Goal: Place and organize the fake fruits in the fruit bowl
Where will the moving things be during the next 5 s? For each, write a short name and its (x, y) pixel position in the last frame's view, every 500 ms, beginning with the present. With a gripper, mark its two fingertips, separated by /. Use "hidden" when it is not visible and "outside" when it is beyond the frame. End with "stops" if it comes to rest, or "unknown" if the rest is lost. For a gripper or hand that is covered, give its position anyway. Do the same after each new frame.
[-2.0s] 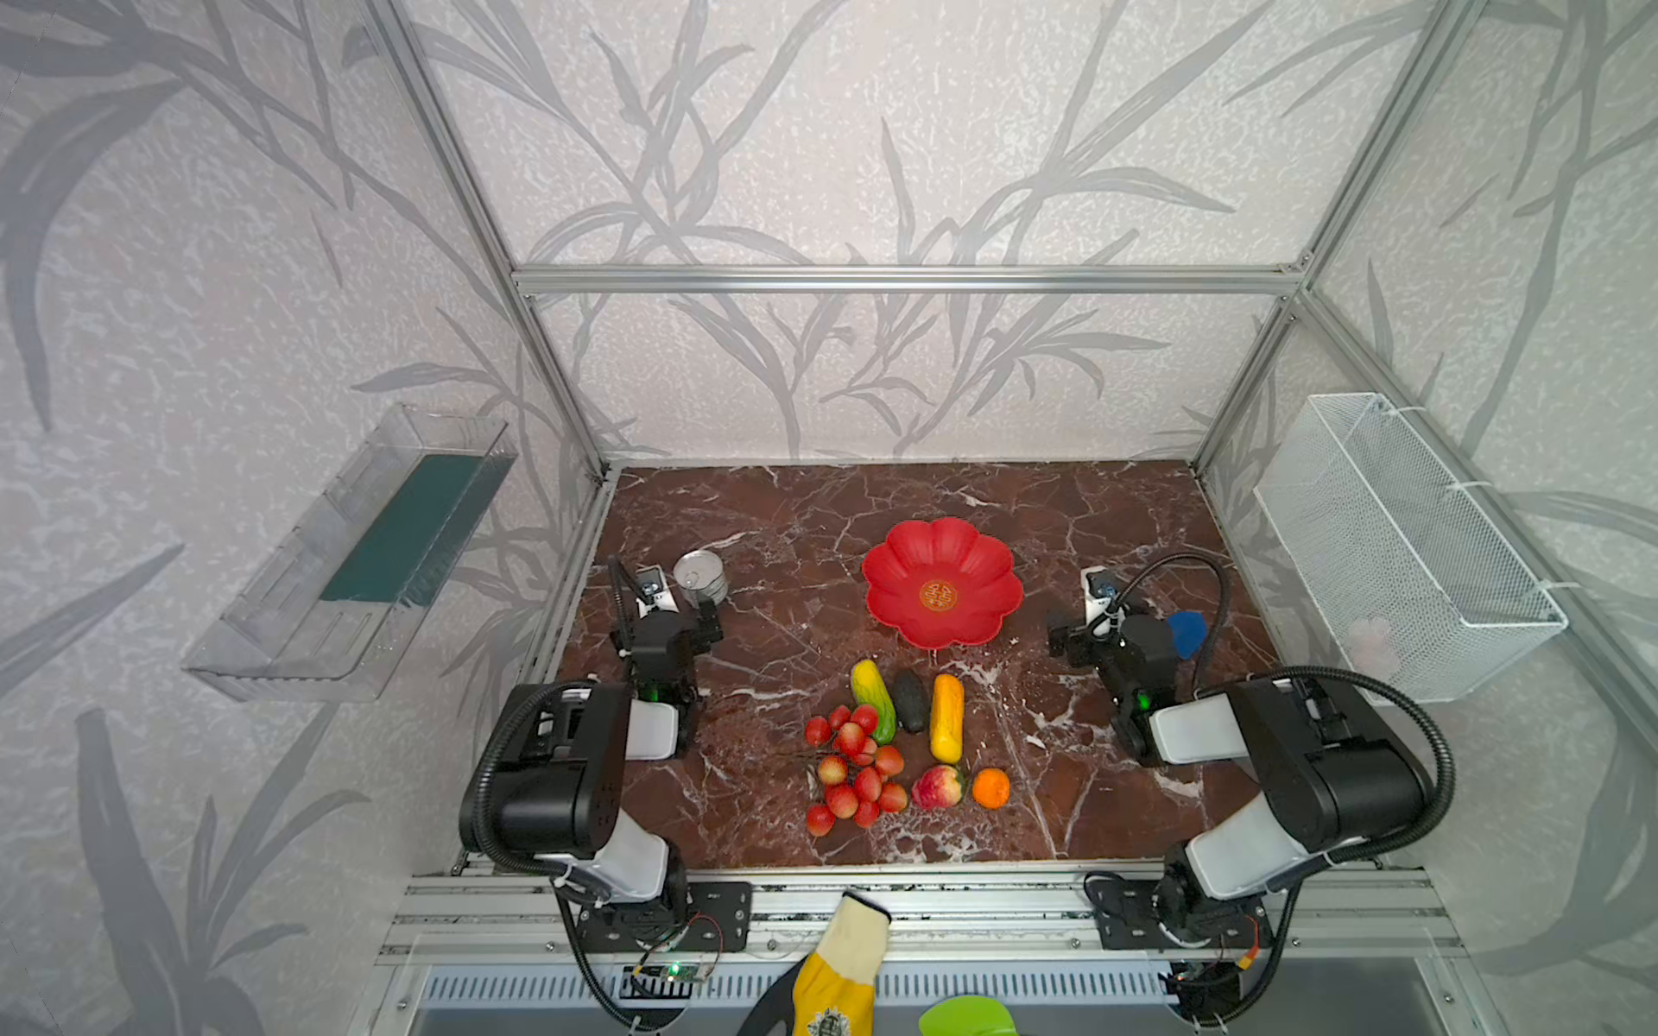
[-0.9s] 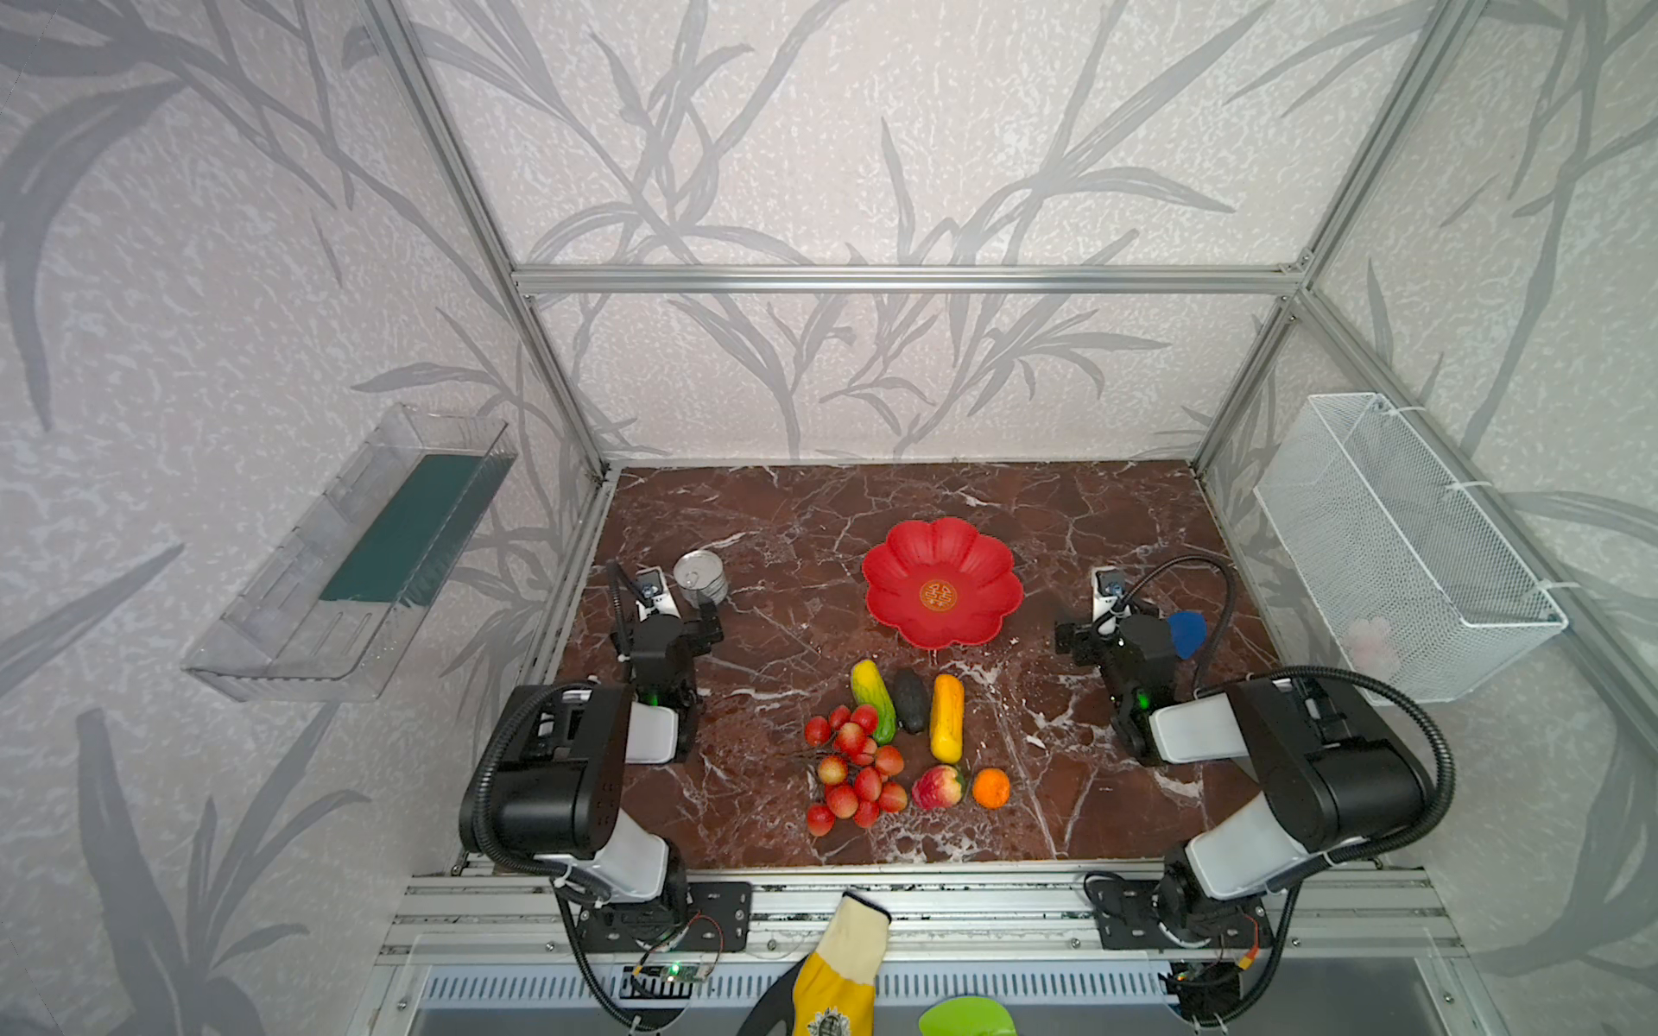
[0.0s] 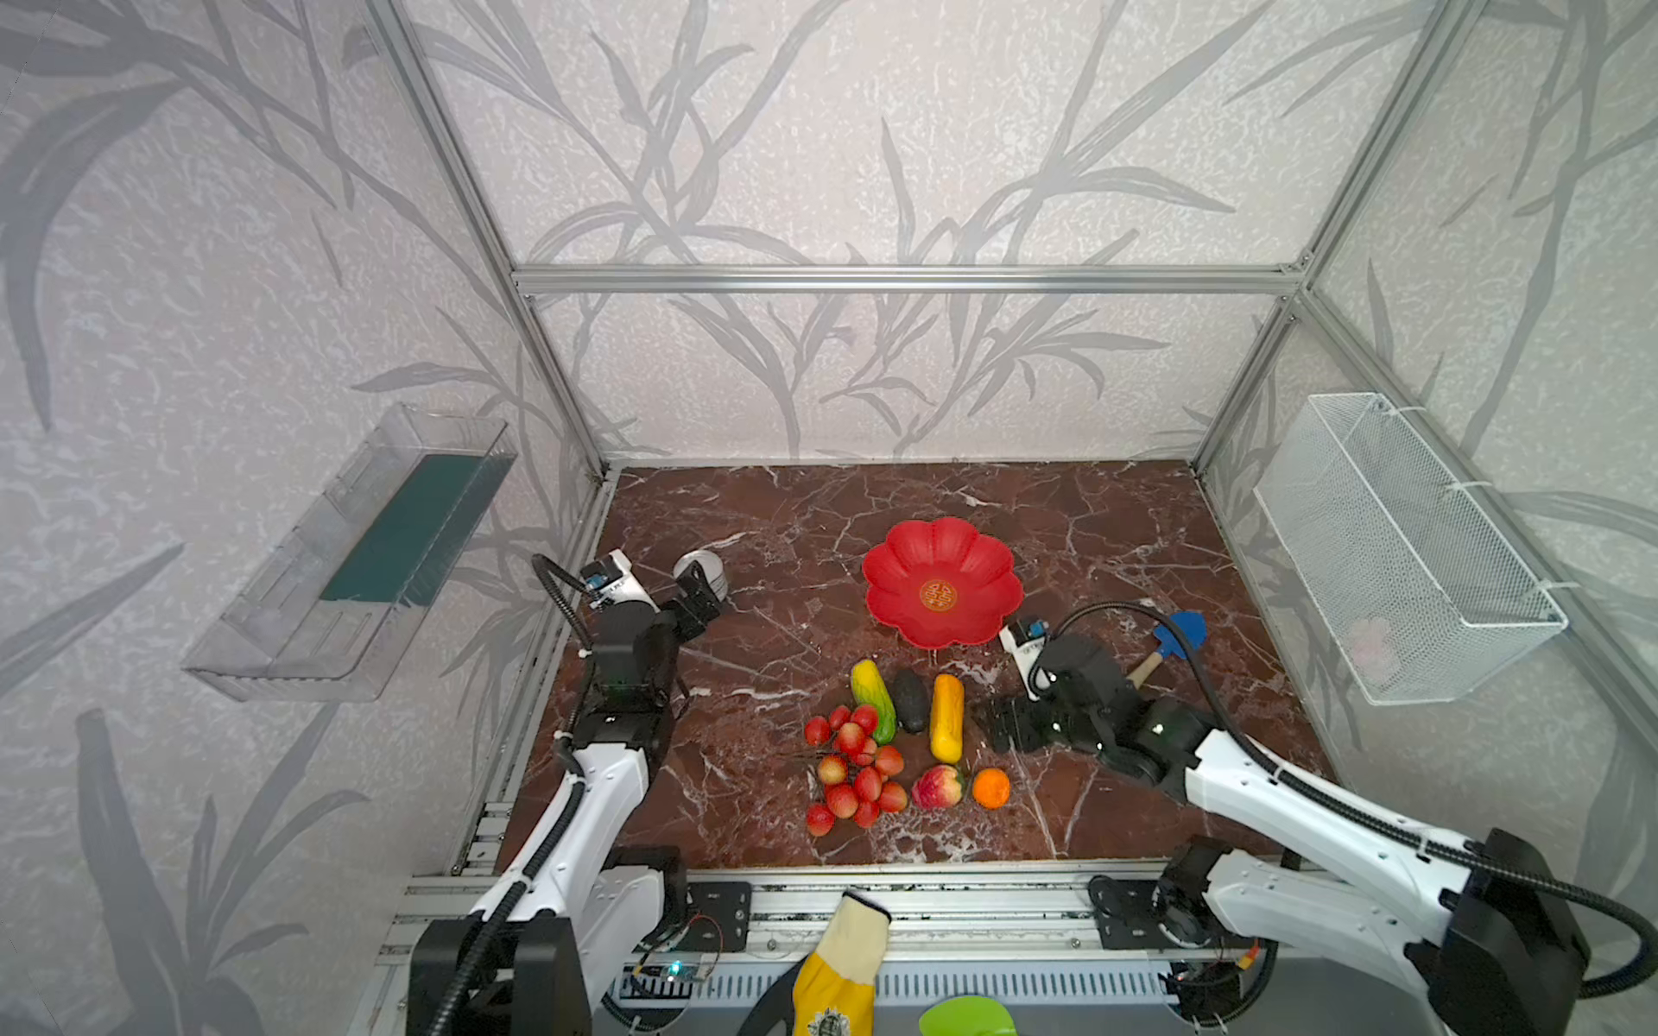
small orange: (990, 787) hidden hidden hidden (938, 606) stops
green-yellow mango: (873, 699) (873, 699) (873, 699) (873, 699) (873, 699) (874, 700) (877, 697) (885, 664) (904, 601) stops
robot's left gripper: (645, 591)/(698, 562) (651, 590)/(702, 560) (648, 591)/(698, 560) (669, 614)/(714, 586) (753, 647)/(801, 631) (834, 653)/(878, 646) (872, 681)/(897, 677) (872, 634)/(894, 632) (906, 571)/(928, 574) (906, 572)/(933, 575) (894, 527)/(935, 530)
robot's right gripper: (971, 710)/(1022, 693) (978, 784)/(1020, 773) (980, 709)/(1006, 702) (926, 609)/(948, 604) (923, 603)/(971, 593) (984, 636)/(1044, 627) (996, 642)/(1057, 634) (993, 645)/(1053, 637) (963, 683)/(1017, 673) (939, 722)/(990, 709) (918, 724)/(967, 713)

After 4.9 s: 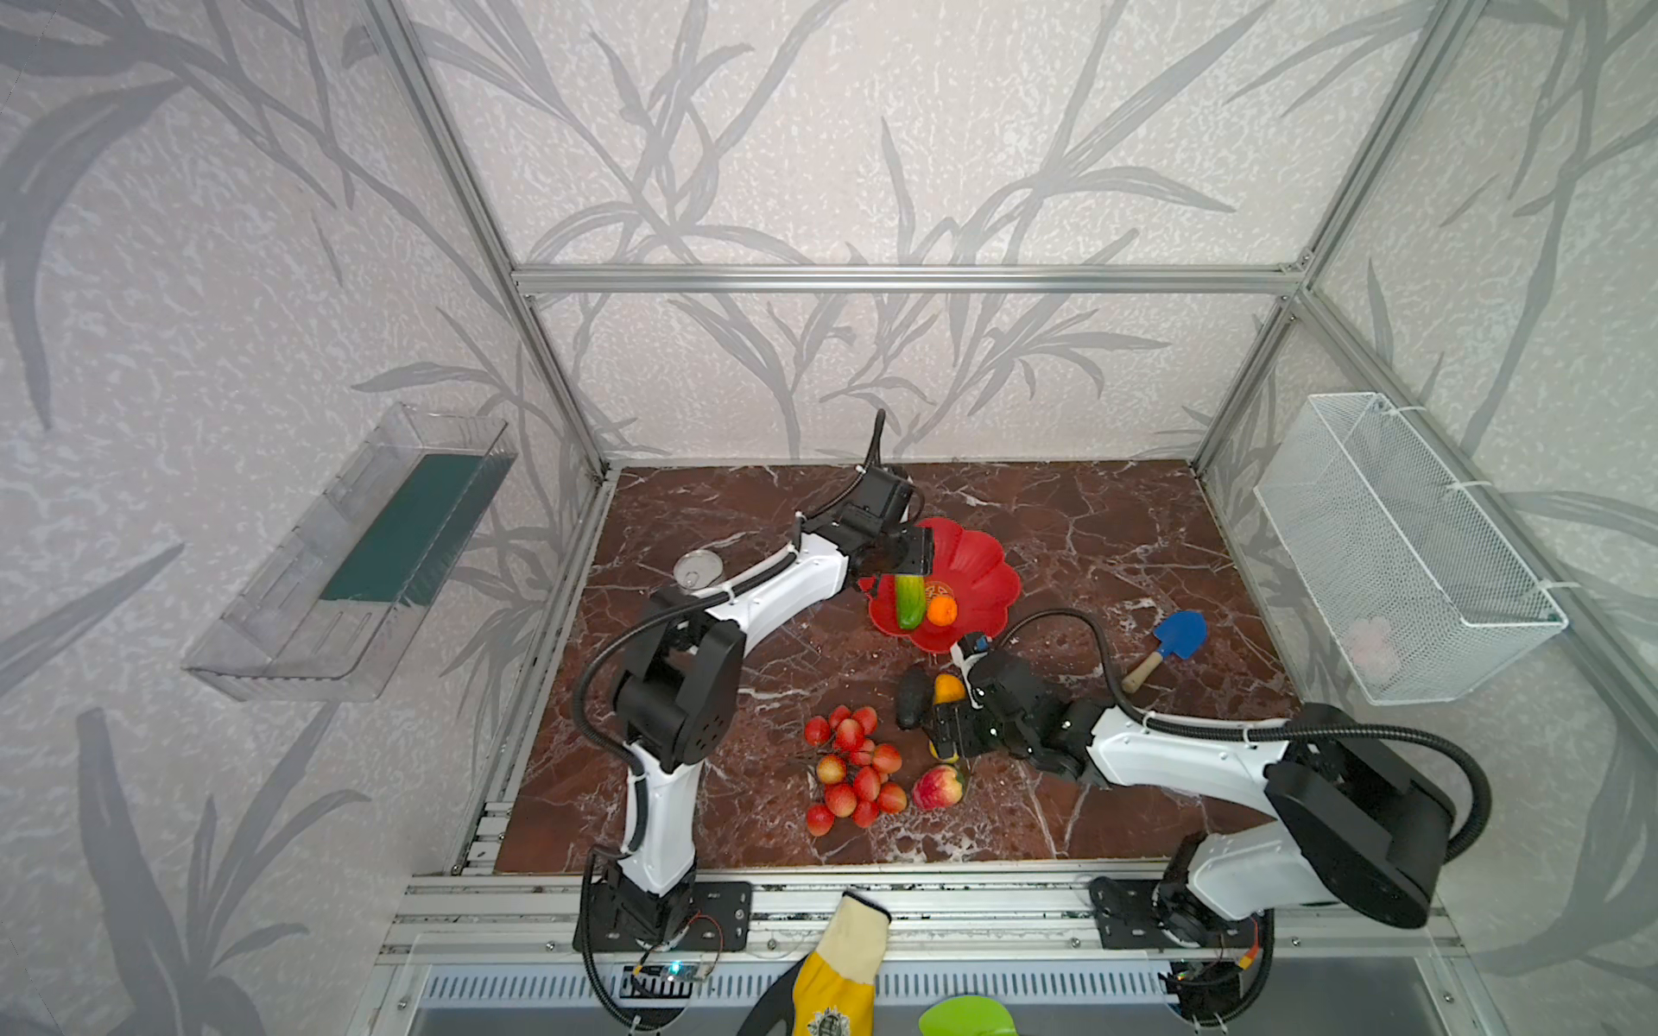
long yellow fruit: (946, 717) (946, 715) (946, 715) (946, 715) (974, 684) (969, 583) stops
dark avocado: (912, 697) (901, 697) (899, 697) (899, 697) (899, 697) (899, 697) (907, 698) (915, 698) (922, 699) (922, 697) (933, 607)
robot's left gripper: (903, 547)/(941, 550) (798, 563)/(851, 561) (768, 635)/(819, 626) (767, 636)/(817, 625) (769, 637)/(818, 624) (795, 642)/(840, 630) (821, 660)/(864, 649) (871, 669)/(912, 662) (920, 673)/(957, 668) (906, 690)/(947, 691) (931, 689)/(952, 691)
robot's right gripper: (922, 724)/(972, 712) (937, 707)/(963, 702) (946, 639)/(988, 629) (924, 725)/(963, 708) (960, 698)/(983, 690) (960, 596)/(982, 590) (950, 584)/(993, 576) (996, 598)/(1050, 591) (1020, 619)/(1080, 613) (1020, 627)/(1080, 620) (1025, 632)/(1086, 625)

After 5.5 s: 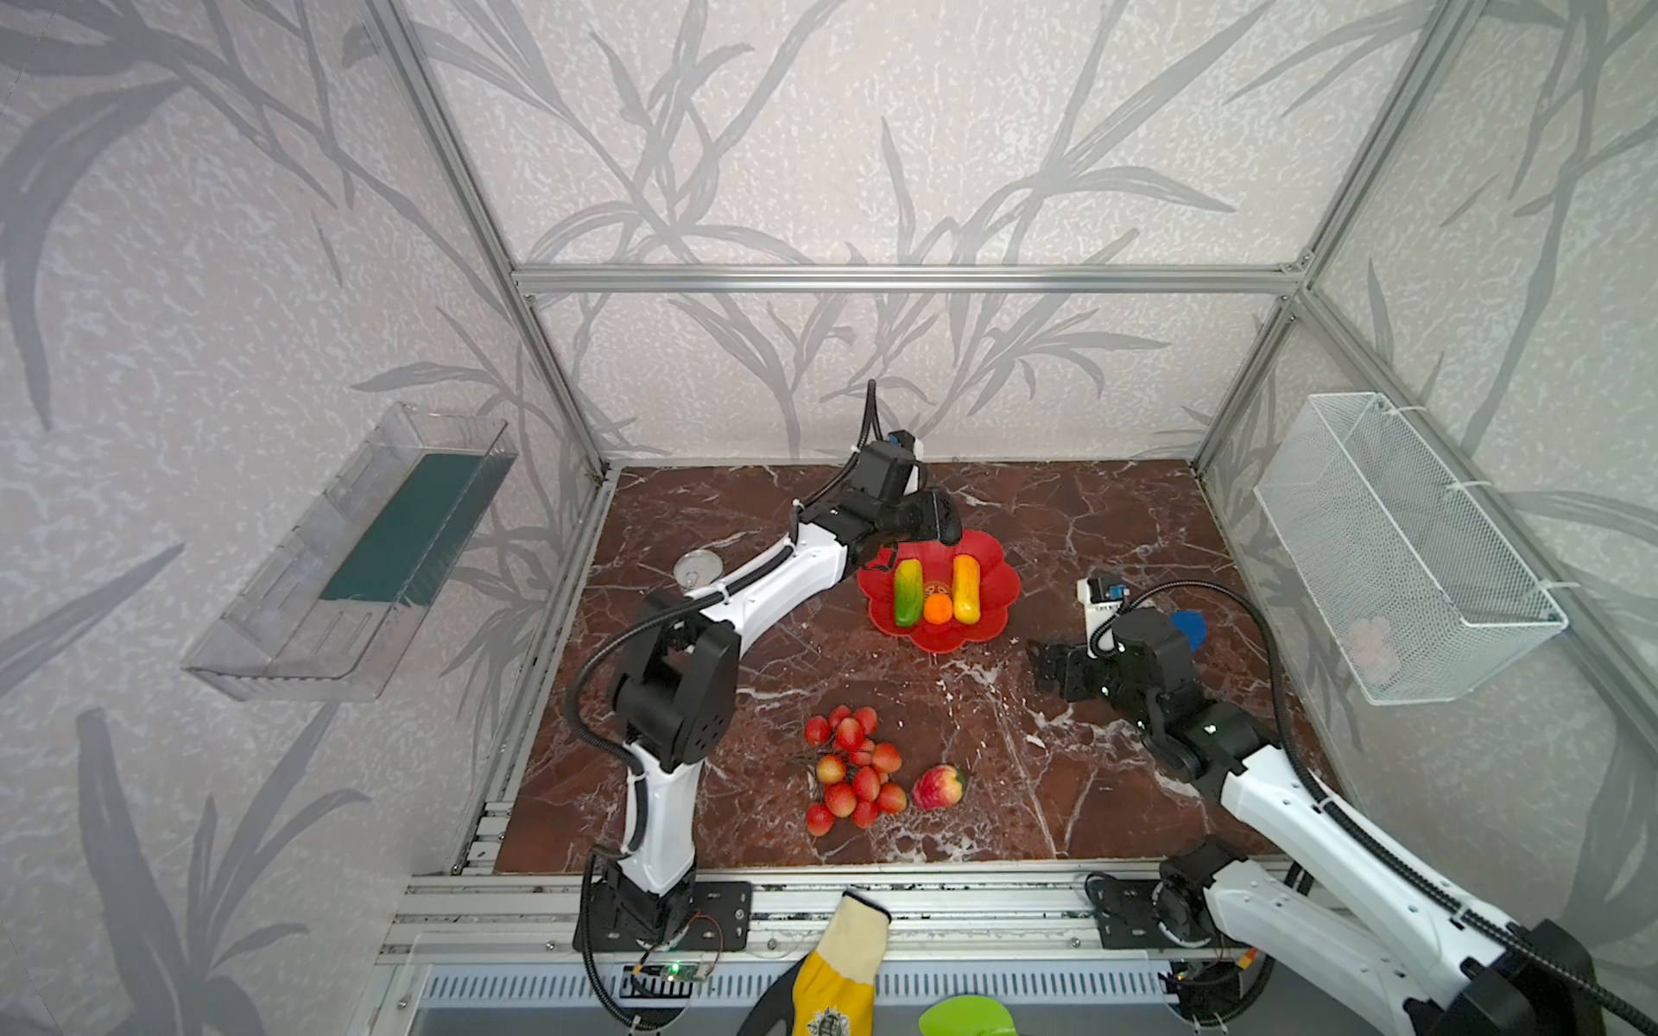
dark avocado: (943, 518) (941, 542) (937, 556) stops
red-yellow peach: (938, 787) (938, 787) (938, 787) (938, 787) (937, 786) (937, 782) (951, 741) hidden (966, 619) stops
robot's left gripper: (943, 513)/(963, 512) (937, 548)/(961, 547) (927, 500)/(966, 500) (806, 539)/(860, 535) (747, 581)/(802, 567) (742, 593)/(797, 579) (735, 617)/(789, 602) (733, 693)/(779, 674) (766, 764)/(795, 737) (800, 759)/(823, 736) (827, 733)/(838, 723)
robot's right gripper: (1026, 643)/(1086, 636) (1026, 658)/(1085, 652) (1003, 683)/(1055, 668) (939, 801)/(980, 762) (930, 810)/(969, 775) (913, 795)/(945, 767) (941, 720)/(966, 704) (946, 612)/(971, 604) (936, 599)/(986, 586) (958, 598)/(1012, 584) (974, 612)/(1030, 601)

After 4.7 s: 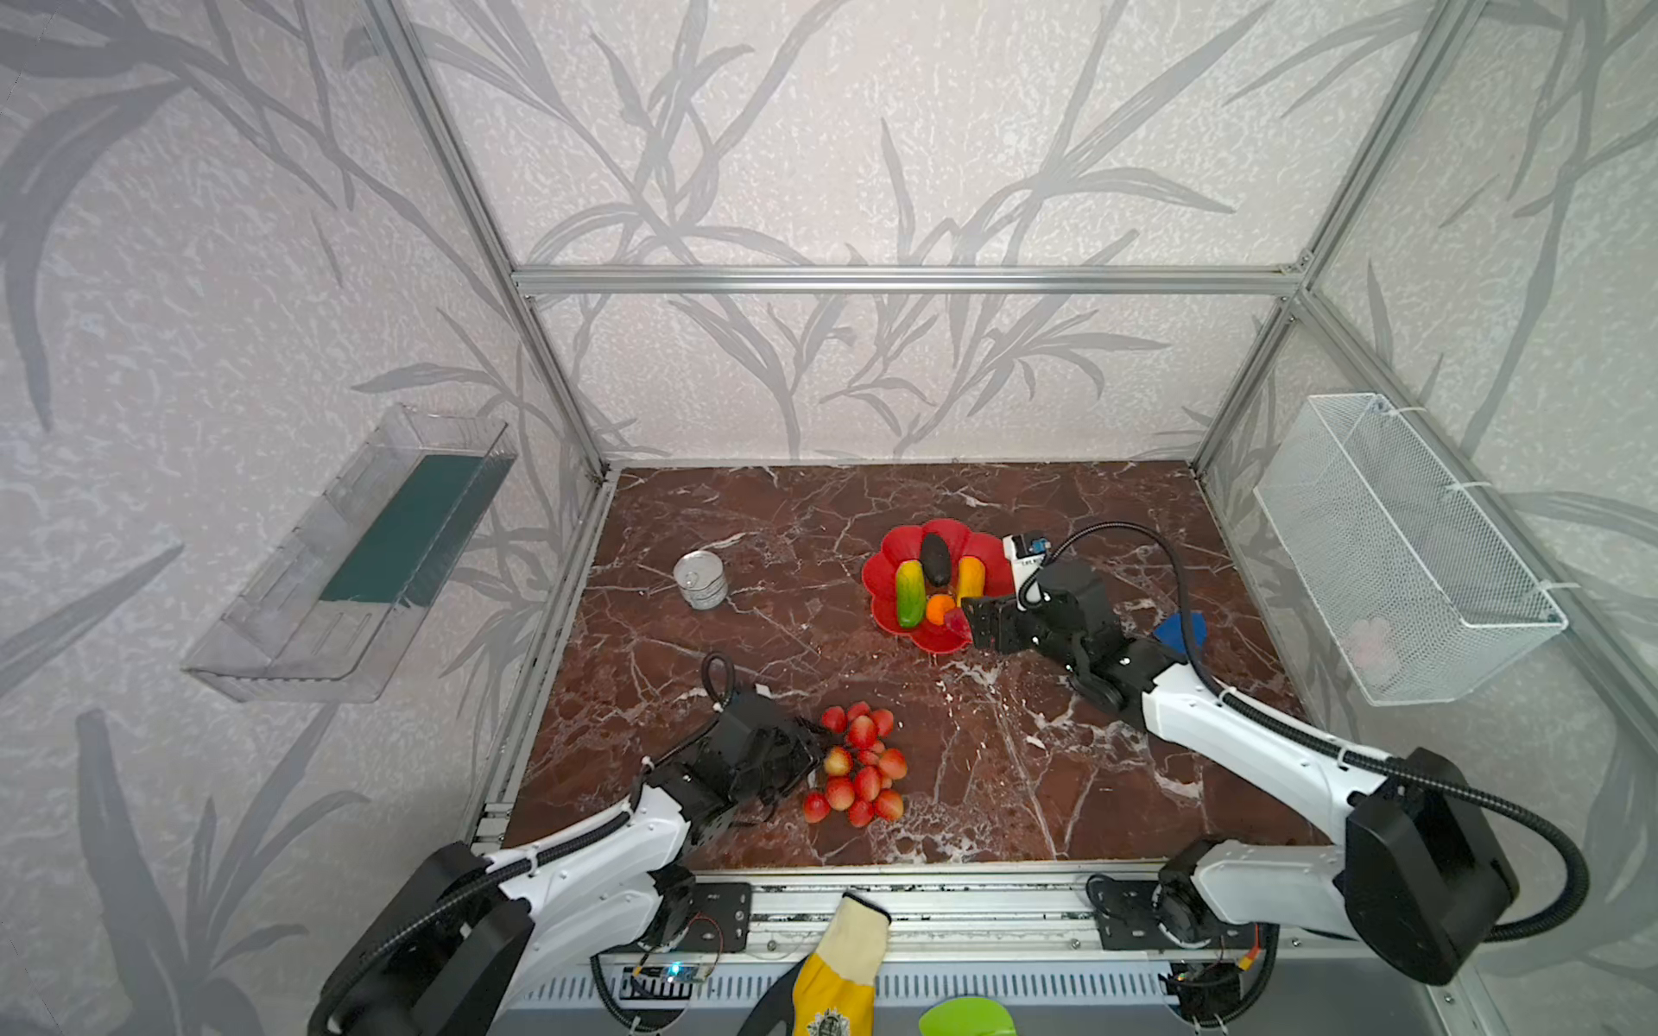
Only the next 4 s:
bunch of red lychees: (855, 767) (870, 756) (901, 731) (915, 699) (926, 658) (938, 611) stops
robot's left gripper: (815, 751)/(833, 733) (844, 717)/(847, 714) (887, 687)/(888, 686) (908, 648)/(910, 647) (929, 600)/(931, 600) (949, 549)/(951, 549) (911, 522)/(966, 530) (715, 560)/(788, 564) (634, 637)/(700, 623)
robot's right gripper: (963, 601)/(1018, 588) (981, 616)/(1038, 605) (997, 611)/(1058, 601) (999, 615)/(1061, 605) (1006, 621)/(1071, 610) (1032, 633)/(1100, 623) (1035, 637)/(1103, 626) (1056, 625)/(1127, 615) (1064, 624)/(1130, 618)

